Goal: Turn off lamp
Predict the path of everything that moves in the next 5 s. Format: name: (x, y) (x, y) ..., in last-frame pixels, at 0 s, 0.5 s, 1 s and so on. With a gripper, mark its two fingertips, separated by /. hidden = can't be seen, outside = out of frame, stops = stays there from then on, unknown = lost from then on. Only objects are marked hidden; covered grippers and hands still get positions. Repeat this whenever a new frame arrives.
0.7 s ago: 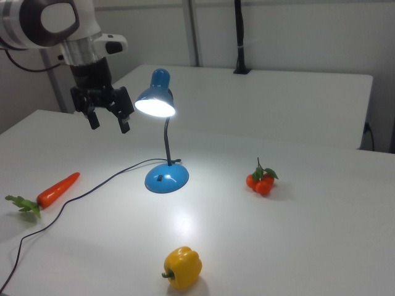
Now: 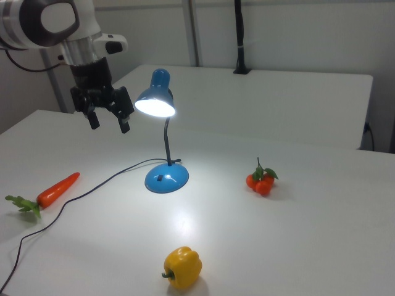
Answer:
robot gripper: (96, 127)/(125, 131) (102, 130)/(120, 132) (109, 133)/(115, 134) (114, 138)/(116, 138) (122, 149)/(124, 149) (137, 166)/(139, 167) (148, 173)/(150, 173) (160, 179)/(162, 179) (160, 179)/(162, 180) (160, 180)/(162, 181) (154, 185)/(156, 186)

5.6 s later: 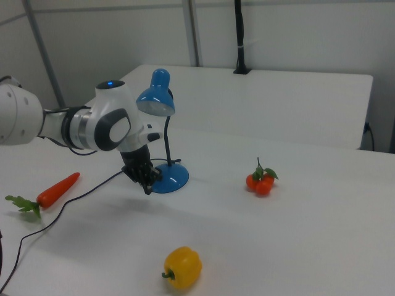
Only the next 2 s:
robot gripper: (147, 192)/(149, 193) (136, 169)/(137, 170) (125, 148)/(128, 149) (118, 138)/(131, 139) (111, 127)/(133, 130)

